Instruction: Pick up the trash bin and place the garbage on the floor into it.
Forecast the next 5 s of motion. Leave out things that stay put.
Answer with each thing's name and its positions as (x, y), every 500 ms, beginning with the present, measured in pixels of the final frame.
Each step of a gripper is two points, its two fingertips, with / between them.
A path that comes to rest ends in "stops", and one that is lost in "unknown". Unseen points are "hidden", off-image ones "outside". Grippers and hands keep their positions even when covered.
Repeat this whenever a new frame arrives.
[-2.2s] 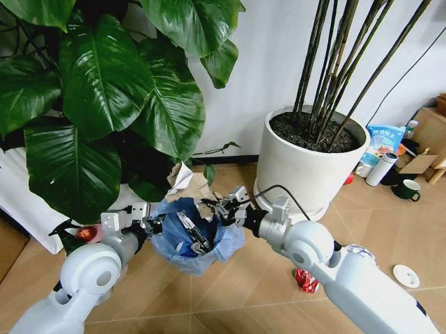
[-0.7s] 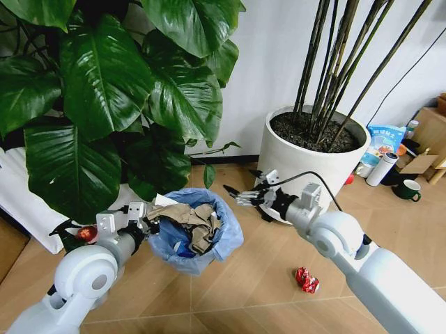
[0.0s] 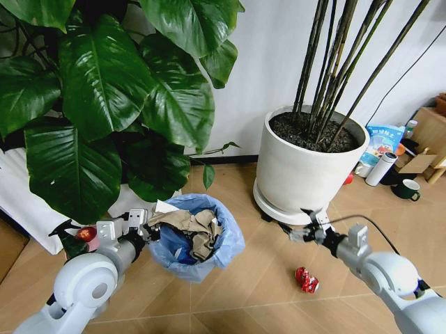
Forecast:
crumpled brown paper: (190, 227) (191, 228) (192, 228) (192, 228) (192, 227) (192, 226) (193, 225) (196, 227) (199, 229) (195, 231) (190, 237)
crushed red can: (307, 280) (307, 280) (307, 280) (307, 280) (307, 280) (305, 271) (291, 254) (256, 224) (222, 194) (217, 221) (211, 235)
robot's left gripper: (162, 221)/(163, 221) (164, 220)/(165, 220) (165, 221)/(165, 221) (166, 220)/(166, 220) (165, 219)/(165, 219) (165, 218)/(165, 218) (165, 218)/(165, 218) (167, 220)/(167, 220) (174, 220)/(174, 220) (174, 216)/(174, 216) (170, 217)/(170, 217)
robot's right gripper: (301, 214)/(282, 227) (314, 256)/(297, 268) (311, 265)/(295, 278) (311, 270)/(295, 282) (304, 273)/(296, 279) (304, 273)/(296, 278) (299, 246)/(291, 251) (265, 180)/(255, 185) (216, 187)/(206, 195) (209, 194)/(192, 207) (235, 180)/(214, 193)

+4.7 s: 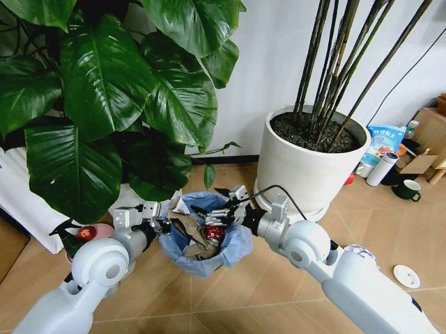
trash bin with blue liner: (205, 234) (198, 239) (194, 243) (194, 244) (193, 246) (194, 246) (195, 247) (197, 247) (199, 246) (203, 244) (207, 243)
crumpled brown paper: (194, 232) (187, 239) (182, 244) (181, 245) (180, 246) (181, 247) (182, 247) (183, 247) (185, 245) (189, 244) (192, 243)
crushed red can: (215, 232) (208, 237) (204, 240) (204, 241) (203, 241) (204, 243) (206, 243) (208, 243) (211, 242) (215, 240) (218, 240)
crumpled white paper: (361, 257) (361, 257) (360, 255) (358, 250) (355, 246) (342, 246) (317, 246) (296, 247) (284, 247) (279, 247) (279, 247)
white plastic cup lid: (406, 276) (406, 276) (405, 274) (401, 269) (398, 263) (385, 264) (369, 264) hidden (321, 265) stops
robot's left gripper: (174, 216)/(174, 216) (167, 220)/(167, 220) (158, 231)/(158, 231) (160, 231)/(160, 231) (161, 228)/(161, 228) (162, 228)/(162, 229) (163, 228)/(163, 228) (164, 228)/(164, 228) (165, 227)/(165, 227) (170, 224)/(170, 224) (172, 223)/(172, 223)
robot's right gripper: (214, 190)/(194, 206) (254, 181)/(232, 193) (294, 204)/(269, 213) (300, 208)/(276, 217) (302, 210)/(278, 218) (303, 213)/(279, 221) (303, 215)/(279, 223) (305, 217)/(281, 224) (326, 227)/(305, 238) (350, 284)/(333, 305) outside

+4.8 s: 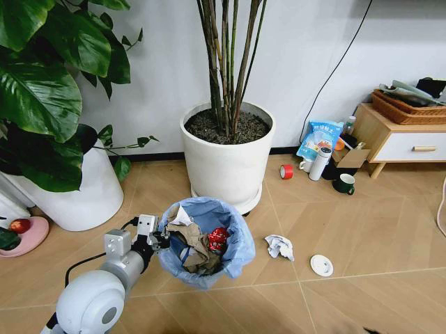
trash bin with blue liner: (206, 242) (207, 243) (207, 243) (206, 243) (206, 241) (205, 240) (206, 240) (206, 241) (202, 241) (209, 234) (213, 228)
crumpled brown paper: (192, 243) (193, 244) (193, 244) (192, 244) (191, 242) (190, 241) (191, 241) (192, 242) (189, 241) (197, 234) (201, 229)
crushed red can: (217, 239) (218, 240) (218, 240) (217, 240) (217, 239) (216, 238) (217, 238) (217, 239) (214, 239) (220, 235) (222, 230)
light blue face mask: hidden hidden hidden hidden hidden (337, 333) (349, 328) (358, 281) (303, 208) (250, 193) (221, 200)
robot's left gripper: (172, 223)/(172, 223) (173, 223)/(173, 223) (173, 223)/(173, 223) (172, 223)/(172, 223) (171, 221)/(171, 221) (171, 220)/(171, 220) (172, 220)/(172, 220) (172, 221)/(172, 221) (169, 224)/(170, 224) (176, 216)/(176, 216) (185, 211)/(185, 211)
robot's right gripper: (362, 332)/outside outside outside outside outside outside (347, 329)/(347, 329) (355, 280)/(355, 280) (306, 202)/(306, 202) (246, 186)/(246, 186) (216, 200)/(215, 202)

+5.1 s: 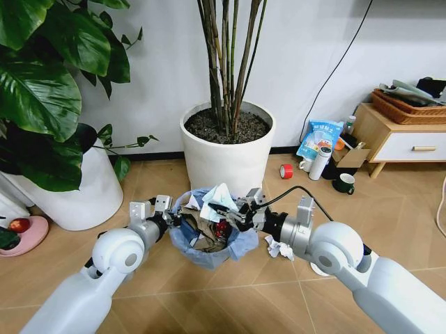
trash bin with blue liner: (213, 228) (214, 227) (206, 225) (202, 228) (197, 228) (196, 234) (184, 241) (172, 248) (169, 250) (171, 250) (173, 250)
crumpled brown paper: (201, 228) (200, 227) (190, 223) (185, 223) (180, 225) (179, 230) (167, 238) (156, 246) (152, 249) (154, 250) (156, 250)
crushed red can: (222, 229) hidden hidden hidden hidden hidden hidden (180, 243) (181, 243) (183, 243) (186, 244)
light blue face mask: (218, 202) (217, 230) (210, 226) (207, 227) (202, 228) (202, 234) (191, 241) (179, 248) (176, 250) (179, 250) (181, 250)
robot's left gripper: (183, 210)/(183, 210) (184, 209)/(184, 209) (177, 208)/(177, 208) (171, 210)/(171, 210) (166, 212)/(166, 212) (165, 218)/(165, 218) (159, 225)/(159, 225) (137, 236)/(137, 236) (134, 238)/(134, 238) (135, 238)/(135, 238) (138, 237)/(138, 237)
robot's right gripper: (216, 201)/(212, 206) (222, 195)/(209, 209) (260, 177)/(239, 191) (286, 175)/(264, 185) (309, 187)/(286, 194) (329, 201)/(303, 206) (333, 211)/(306, 215) (337, 216)/(308, 220) (339, 221)/(309, 225) (336, 221)/(307, 226) (330, 224)/(302, 231)

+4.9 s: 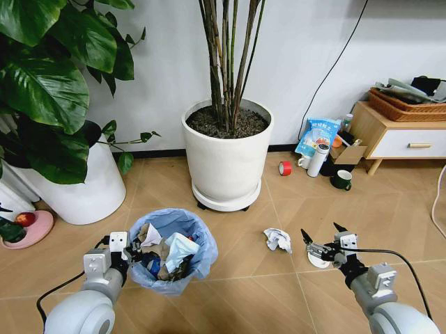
trash bin with blue liner: (173, 250) (176, 250) (178, 249) (180, 249) (180, 247) (180, 245) (184, 250) (191, 258) (201, 265) (210, 268) (216, 268)
crumpled brown paper: (155, 250) (159, 249) (162, 247) (165, 247) (164, 245) (163, 243) (168, 248) (175, 256) (185, 259) (193, 260) (198, 259)
crushed red can: (185, 244) (188, 244) (191, 244) (193, 244) (192, 242) (192, 240) (197, 245) (204, 252) (215, 260) hidden hidden
light blue face mask: (180, 250) (183, 250) (185, 250) (187, 251) (187, 249) (186, 247) (191, 252) (197, 260) (206, 265) (214, 268) (220, 268)
crumpled white paper: (278, 240) (281, 251) (284, 262) (286, 271) (286, 271) (284, 268) (283, 255) (284, 236) (261, 206) (240, 215) (225, 234)
white plastic cup lid: (318, 257) (323, 270) (328, 282) (332, 292) stops
robot's left gripper: (138, 237)/(138, 237) (138, 235)/(138, 235) (142, 234)/(142, 234) (148, 234)/(148, 234) (146, 233)/(146, 233) (146, 231)/(146, 231) (146, 231)/(146, 231) (156, 241)/(156, 241) (169, 244)/(169, 245) (184, 248)/(184, 248) (185, 244)/(185, 244)
robot's right gripper: (331, 224)/(303, 230) (323, 230)/(297, 236) (316, 257)/(294, 266) (307, 261)/(291, 272) (295, 258)/(281, 272) (290, 264)/(279, 273) (286, 265)/(283, 267) (286, 241)/(286, 241) (262, 202)/(261, 202) (240, 219)/(240, 219) (226, 235)/(224, 238)

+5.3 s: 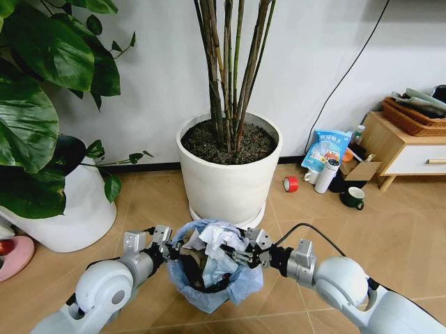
trash bin with blue liner: (215, 264) (214, 260) (204, 258) (206, 254) (207, 251) (208, 250) (209, 251) (209, 252) (209, 253) (210, 254) (213, 259)
crumpled brown paper: (196, 256) (194, 252) (185, 248) (187, 246) (189, 243) (189, 243) (190, 243) (190, 244) (190, 244) (191, 246) (193, 251)
light blue face mask: (218, 266) (217, 262) (208, 259) (209, 256) (211, 253) (211, 253) (212, 253) (212, 254) (213, 255) (214, 256) (217, 261)
crumpled white paper: (223, 239) (213, 235) (206, 233) (207, 230) (209, 227) (209, 227) (210, 227) (210, 228) (211, 229) (213, 230) (216, 234)
white plastic cup lid: hidden (332, 292) (332, 292) (332, 292) (332, 292) (332, 291) (331, 290) (331, 289) (330, 287) (325, 282) (326, 254)
robot's left gripper: (184, 241)/(185, 241) (184, 239)/(184, 239) (174, 236)/(174, 236) (173, 232)/(173, 232) (175, 229)/(175, 229) (177, 231)/(177, 231) (178, 231)/(178, 231) (177, 231)/(177, 231) (178, 231)/(178, 231) (179, 232)/(179, 232) (180, 234)/(181, 234)
robot's right gripper: (227, 233)/(220, 245) (236, 222)/(220, 247) (262, 203)/(242, 222) (302, 222)/(279, 233) (346, 268)/(321, 269) (356, 286)/(331, 283) (352, 291)/(328, 288) (347, 291)/(328, 288) (338, 291)/(331, 290) (333, 285)/(333, 285) (334, 260)/(334, 260)

